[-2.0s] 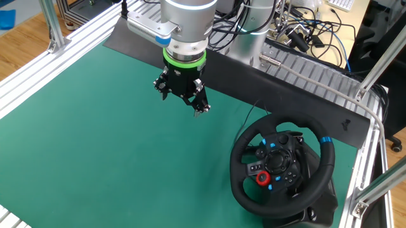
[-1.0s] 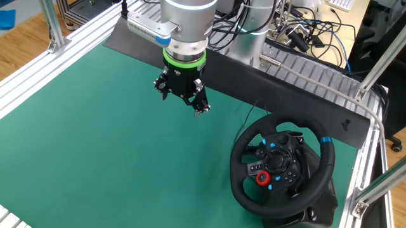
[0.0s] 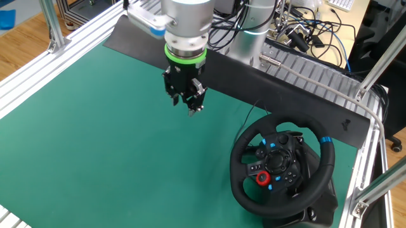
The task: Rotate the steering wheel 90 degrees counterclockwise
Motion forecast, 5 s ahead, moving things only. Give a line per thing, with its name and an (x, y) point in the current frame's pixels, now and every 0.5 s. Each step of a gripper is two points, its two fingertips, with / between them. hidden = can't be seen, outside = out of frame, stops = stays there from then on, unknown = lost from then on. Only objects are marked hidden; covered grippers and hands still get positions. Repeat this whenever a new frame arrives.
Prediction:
gripper: (192, 115)/(177, 103) (194, 112)/(193, 110) (214, 112)/(214, 112) (228, 111)/(228, 111) (238, 110)/(238, 110) (246, 107)/(246, 107) (246, 107)/(246, 107) (245, 107)/(245, 107) (243, 106)/(243, 106) (244, 104)/(244, 104) (247, 101)/(247, 101)

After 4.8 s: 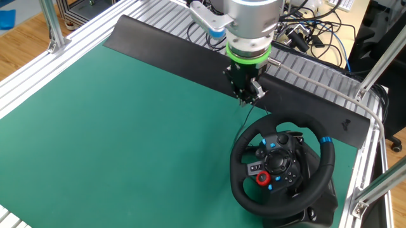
gripper: (245, 103)/(245, 103) (254, 101)/(250, 96) (267, 104)/(264, 98) (277, 106)/(272, 95) (282, 106)/(278, 96) (287, 107)/(283, 97) (288, 109)/(285, 98) (293, 116)/(290, 101) (293, 117)/(291, 103) (292, 122)/(290, 107) (292, 121)/(291, 109)

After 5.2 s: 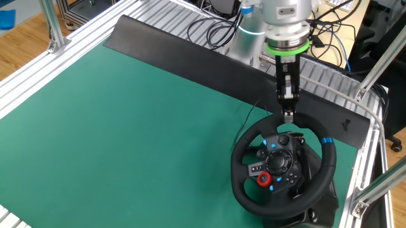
black gaming steering wheel: (285, 170) (286, 170) (286, 170) (289, 174) (290, 176) (292, 179) (294, 182) (296, 186) stops
gripper: (292, 119)/(292, 112) (296, 120)/(296, 112) (297, 123)/(297, 114) (296, 126)/(295, 117) (295, 131)/(292, 121) (293, 137)/(289, 127) (291, 140)/(286, 130) (287, 148)/(282, 137) (286, 149)/(280, 138) (285, 152)/(279, 141) (289, 149)/(279, 131)

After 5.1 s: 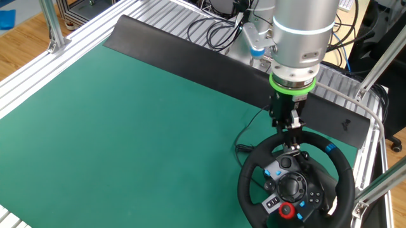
gripper: (290, 148)/(280, 129) (301, 147)/(293, 129) (305, 146)/(296, 129) (301, 147)/(293, 133) (297, 150)/(290, 138) (297, 152)/(290, 140) (305, 150)/(296, 135) (309, 138)/(295, 114) (303, 127)/(289, 103) stops

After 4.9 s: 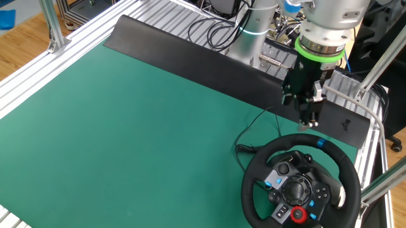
gripper: (304, 128)/(290, 105) (302, 128)/(291, 104) (300, 127)/(292, 103) (303, 128)/(297, 104) (307, 130)/(301, 107) (307, 134)/(302, 112) (305, 139)/(304, 118) (305, 145)/(304, 125) (306, 149)/(306, 134) (301, 147)/(300, 138) (299, 151)/(298, 142)

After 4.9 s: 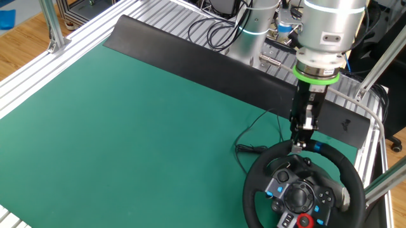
black gaming steering wheel: (304, 196) (306, 200) (310, 205) stops
gripper: (300, 150)/(298, 142) (297, 155)/(295, 146) (291, 166)/(290, 157) (293, 165)/(291, 155) (295, 167)/(292, 142) (297, 161)/(292, 134) (303, 153)/(295, 126) (313, 145)/(305, 125) (319, 145)/(313, 125) (314, 151)/(308, 131) (311, 151)/(307, 132)

